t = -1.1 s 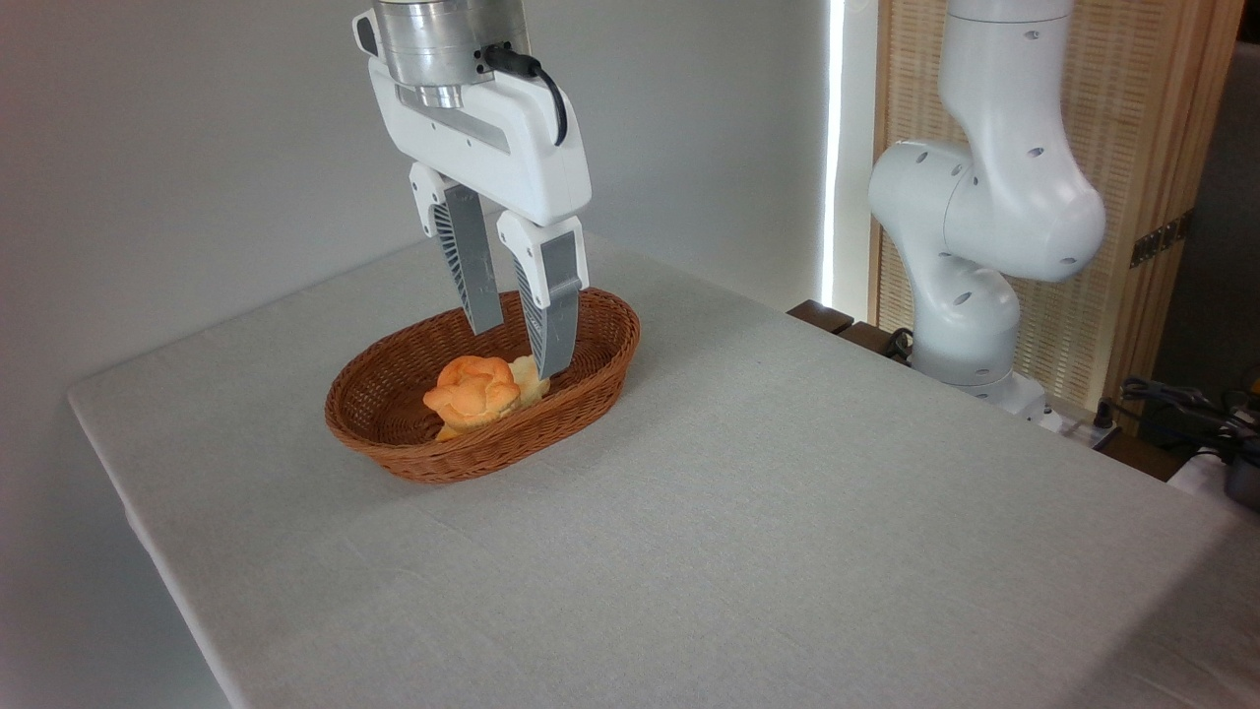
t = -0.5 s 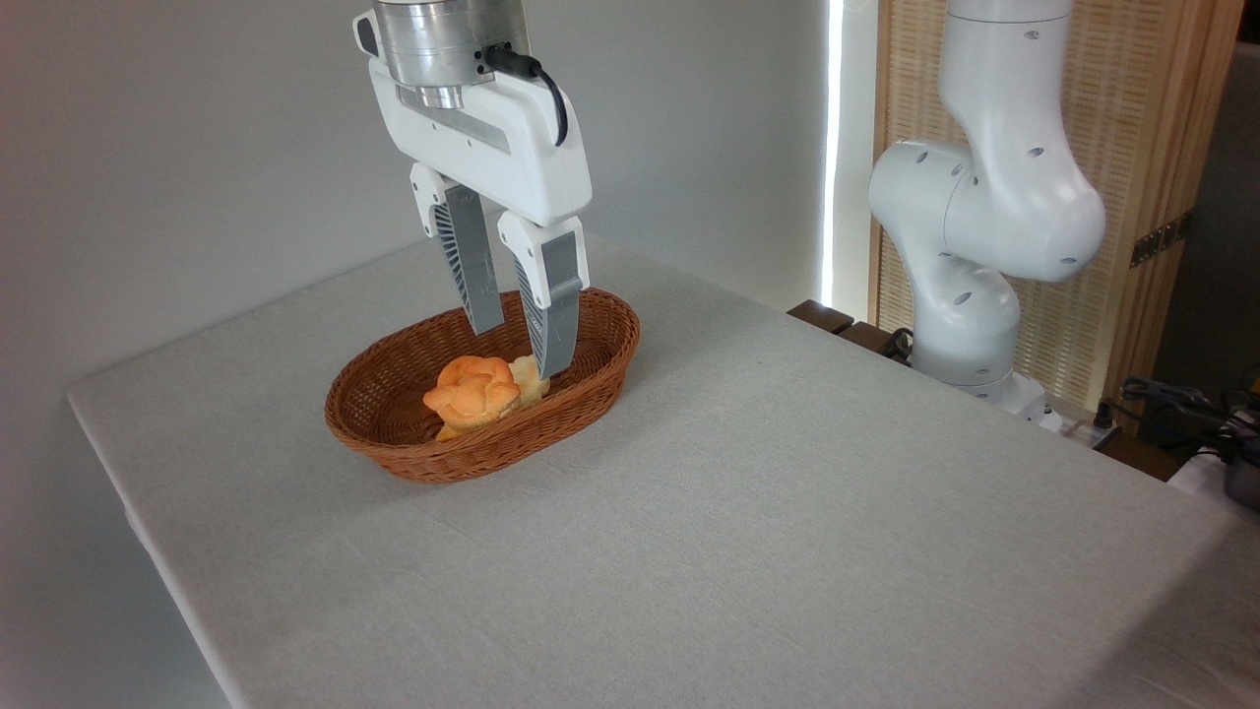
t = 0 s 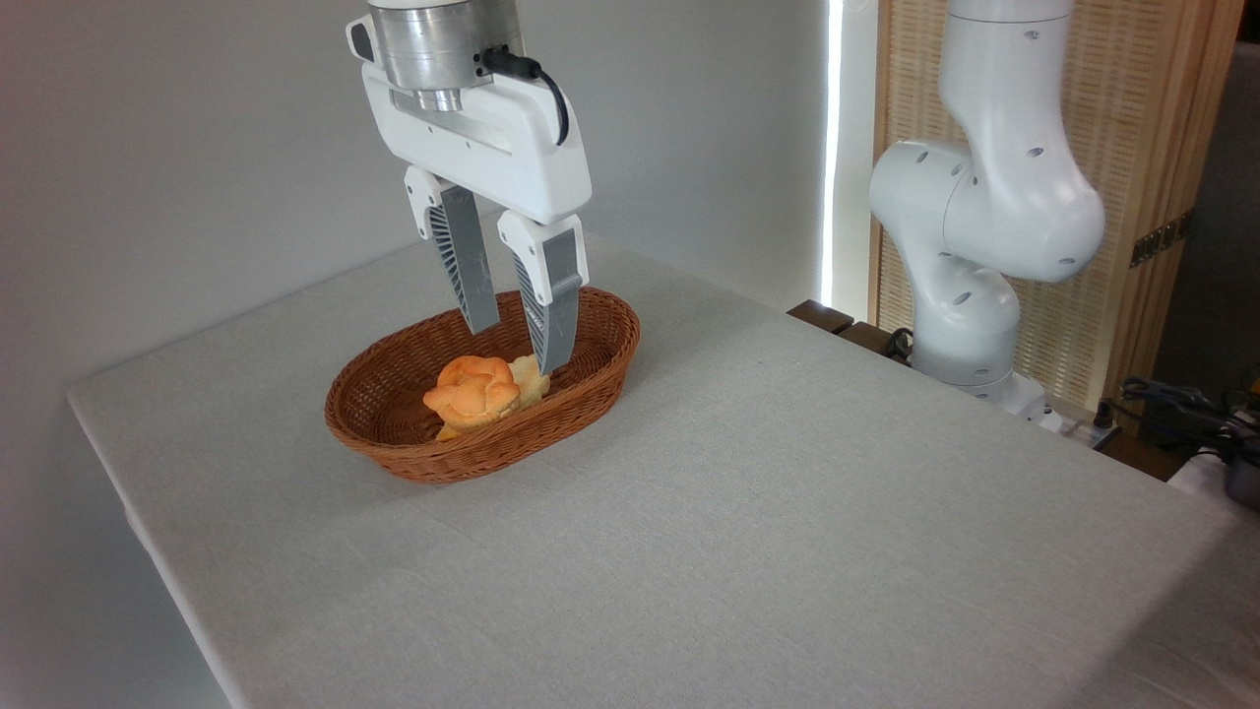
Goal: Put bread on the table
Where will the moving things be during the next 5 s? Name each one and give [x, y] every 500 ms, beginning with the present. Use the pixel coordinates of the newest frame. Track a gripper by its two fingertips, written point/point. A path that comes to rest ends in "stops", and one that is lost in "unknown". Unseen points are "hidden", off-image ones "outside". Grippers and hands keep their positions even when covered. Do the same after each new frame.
round orange bread roll: [472, 392] [472, 392] [472, 392] [473, 392] [475, 392] [471, 393] [467, 394] [463, 386] [480, 403] [498, 420] [552, 500]
robot gripper: [484, 329]/[553, 372] [471, 326]/[520, 368] [460, 340]/[494, 384] [460, 353]/[493, 398] [463, 360]/[496, 404] [465, 371]/[487, 400] [466, 381]/[477, 396] [463, 370]/[472, 384] [478, 383]/[491, 398] [494, 396]/[510, 412] [539, 475]/[559, 494]

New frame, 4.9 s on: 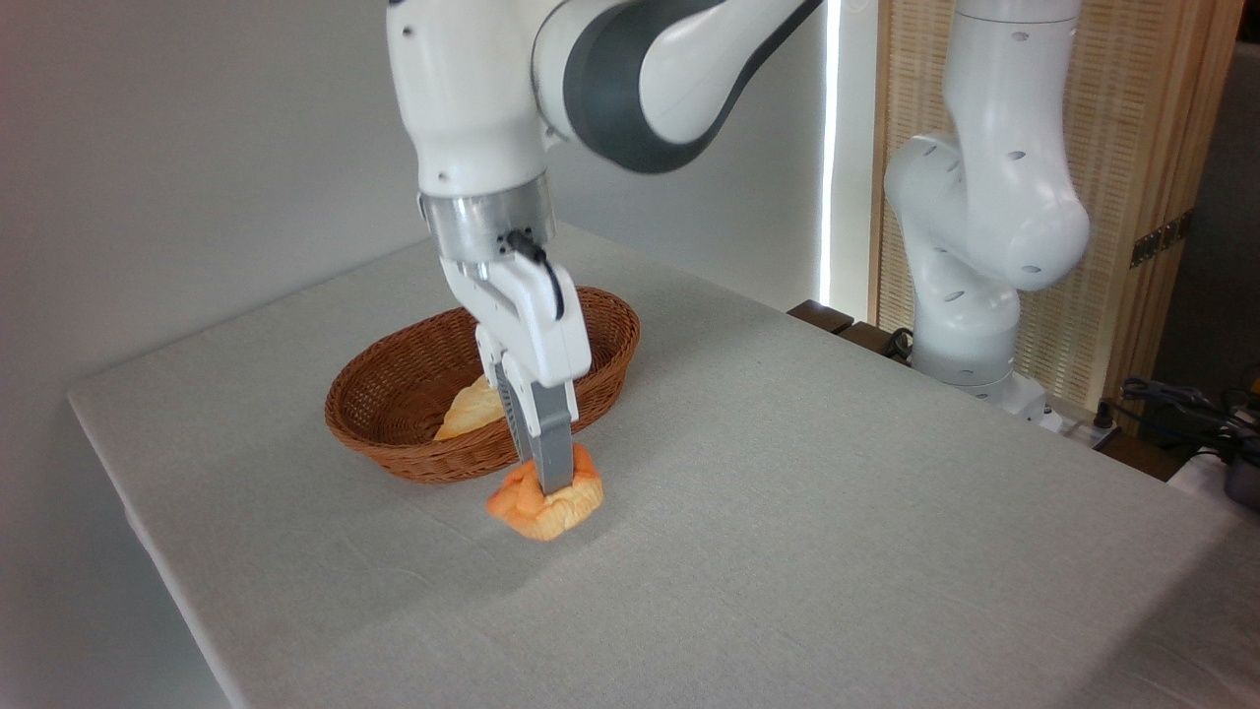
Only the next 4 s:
round orange bread roll: [547, 494] [569, 522] stops
robot gripper: [539, 473]/[557, 488] [539, 483]/[565, 516] [500, 429]/[538, 463] [482, 348]/[542, 385] [480, 321]/[551, 360] [475, 332]/[543, 370] [480, 344]/[549, 382] [485, 347]/[554, 386] [478, 341]/[543, 380]

